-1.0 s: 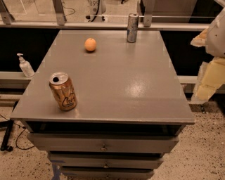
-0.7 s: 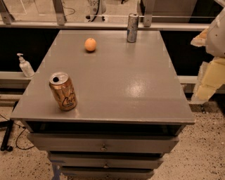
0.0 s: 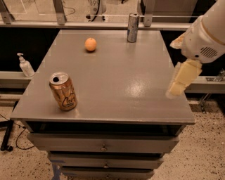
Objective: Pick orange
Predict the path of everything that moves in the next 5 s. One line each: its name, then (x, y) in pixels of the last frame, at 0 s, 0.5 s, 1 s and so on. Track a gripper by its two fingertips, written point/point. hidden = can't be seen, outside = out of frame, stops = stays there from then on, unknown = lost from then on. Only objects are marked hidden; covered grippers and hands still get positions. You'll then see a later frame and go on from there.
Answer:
robot gripper: (170, 95)/(171, 45) (148, 90)/(153, 44) (140, 91)/(148, 46) (126, 85)/(138, 44) (106, 67)/(122, 33) (91, 53)/(110, 25) (84, 48)/(103, 26) (80, 48)/(99, 28) (79, 51)/(96, 34) (82, 50)/(91, 39) (85, 46)/(89, 38)

